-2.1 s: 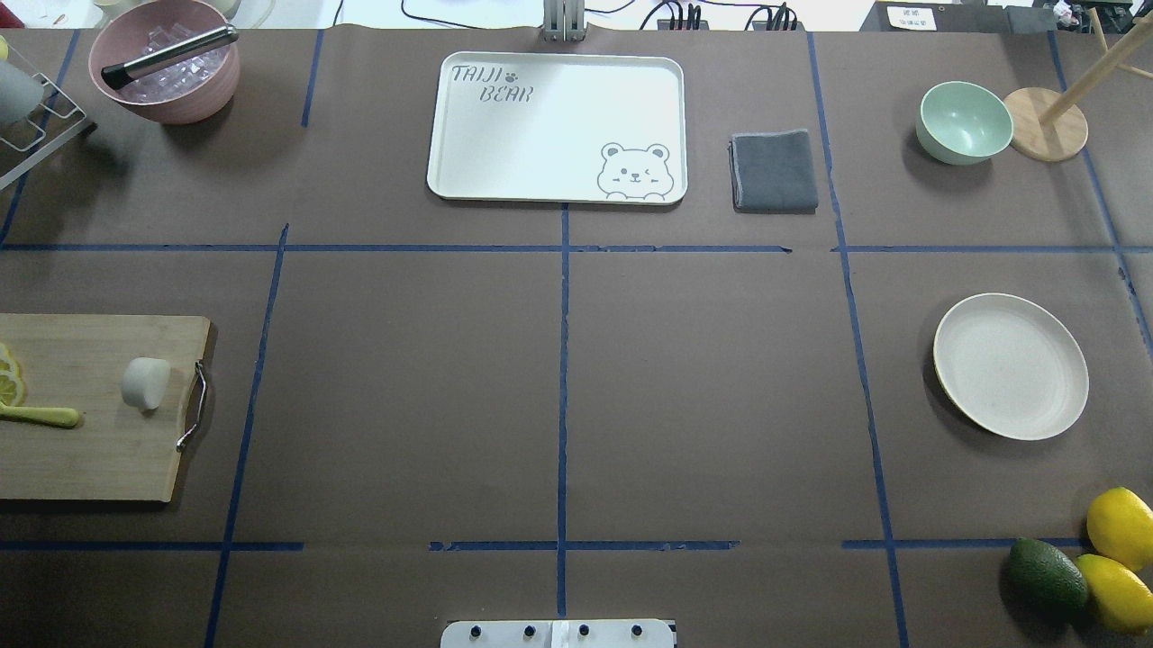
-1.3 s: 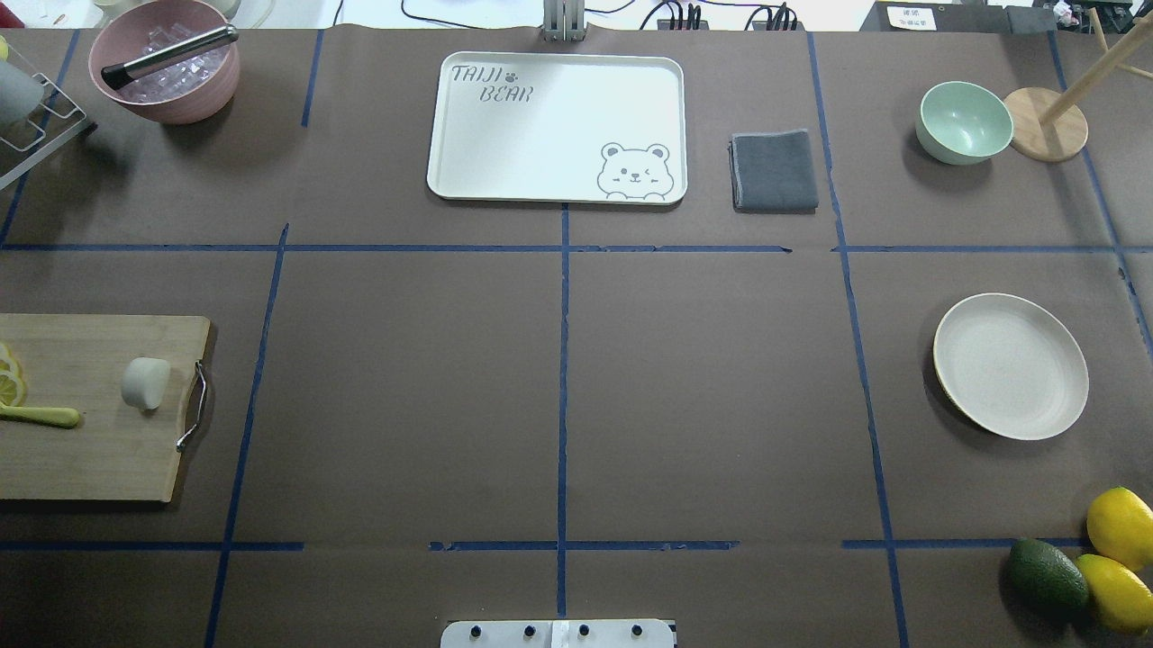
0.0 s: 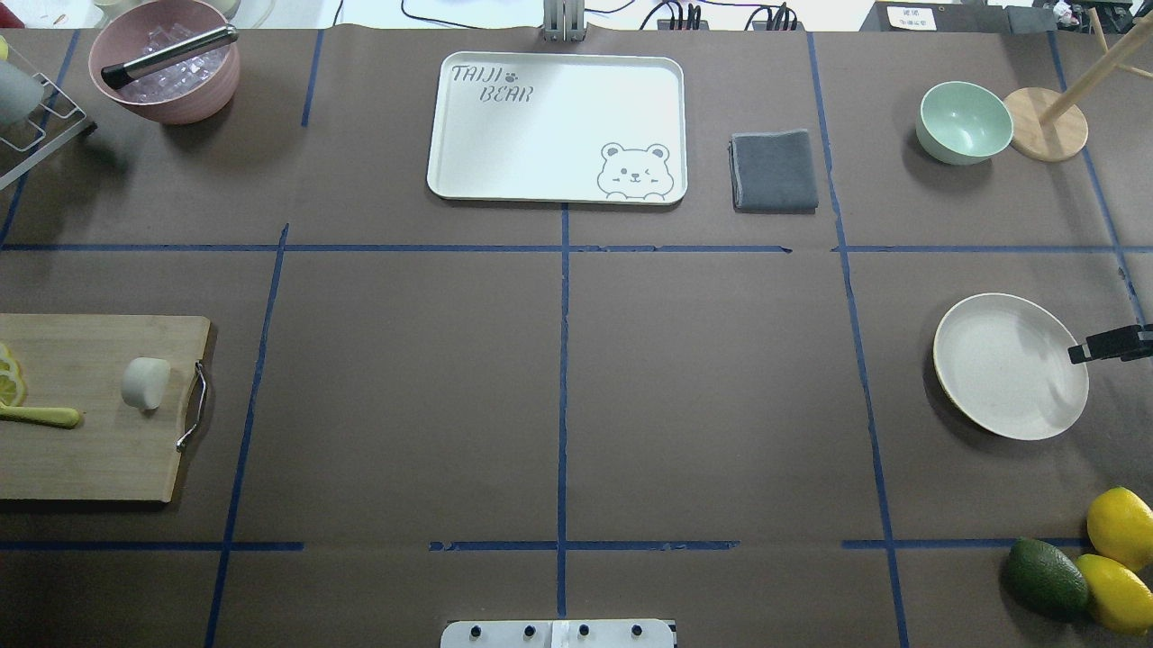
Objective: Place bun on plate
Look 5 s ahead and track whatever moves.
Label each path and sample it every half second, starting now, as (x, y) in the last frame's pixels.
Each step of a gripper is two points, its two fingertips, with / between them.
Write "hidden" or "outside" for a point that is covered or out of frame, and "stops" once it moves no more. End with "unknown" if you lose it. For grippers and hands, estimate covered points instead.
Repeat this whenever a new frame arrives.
round white plate: (1011, 365) (1011, 365) (1018, 381) (986, 352) (853, 292) (649, 284) (546, 313) (550, 344) (550, 366) stops
robot's right gripper: (1070, 356)/(1116, 354) (1062, 370)/(1103, 366) (1070, 374)/(1087, 373) (1056, 353)/(1058, 352) (930, 274)/(932, 274) (698, 282)/(701, 283) (602, 320)/(604, 320) (625, 356)/(628, 356) (618, 366)/(632, 368) (661, 300)/(717, 308) (844, 223)/(912, 215)

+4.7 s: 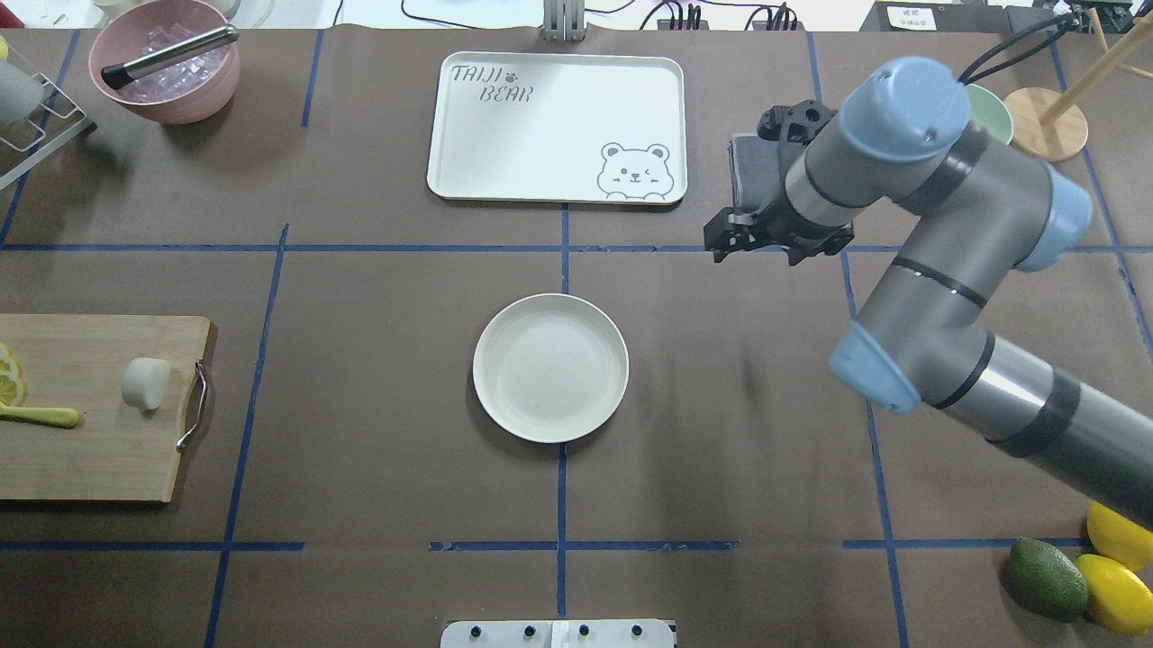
small white bun: (146, 382) (146, 382) (146, 382) (146, 382) (146, 382) (147, 381) (150, 379) (153, 378) (177, 361) (287, 315) (433, 333)
robot's left gripper: outside outside outside outside outside/(68, 312) (98, 351)/(163, 360) (104, 362)/(169, 372) (123, 369)/(158, 374) (159, 354)/(178, 357) (270, 290)/(291, 293) (428, 316)/(451, 317)
robot's right gripper: (721, 257)/(788, 260) (974, 212)/(1042, 198) outside outside outside outside outside stops

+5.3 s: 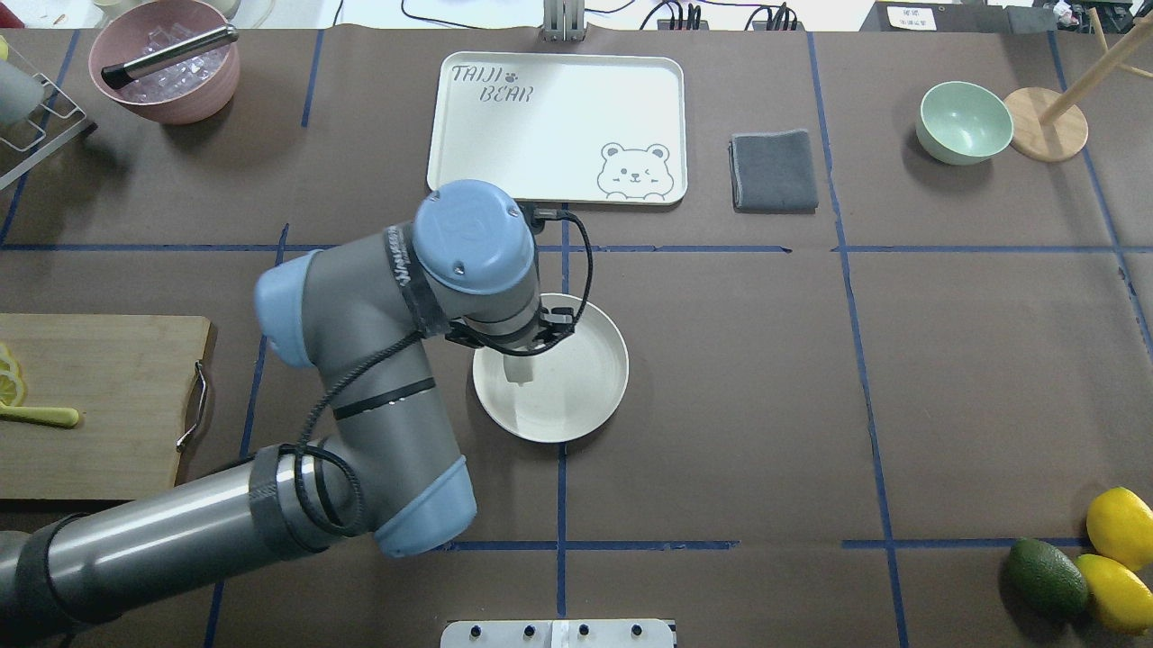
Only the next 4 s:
small white bun: (519, 356) (536, 366) (553, 375) (562, 380) stops
robot's left gripper: (500, 343)/(524, 342) (555, 381)/(579, 380) (554, 377)/(578, 376) (535, 371)/(582, 368) (461, 328)/(535, 330) (151, 218)/(228, 237) outside outside outside

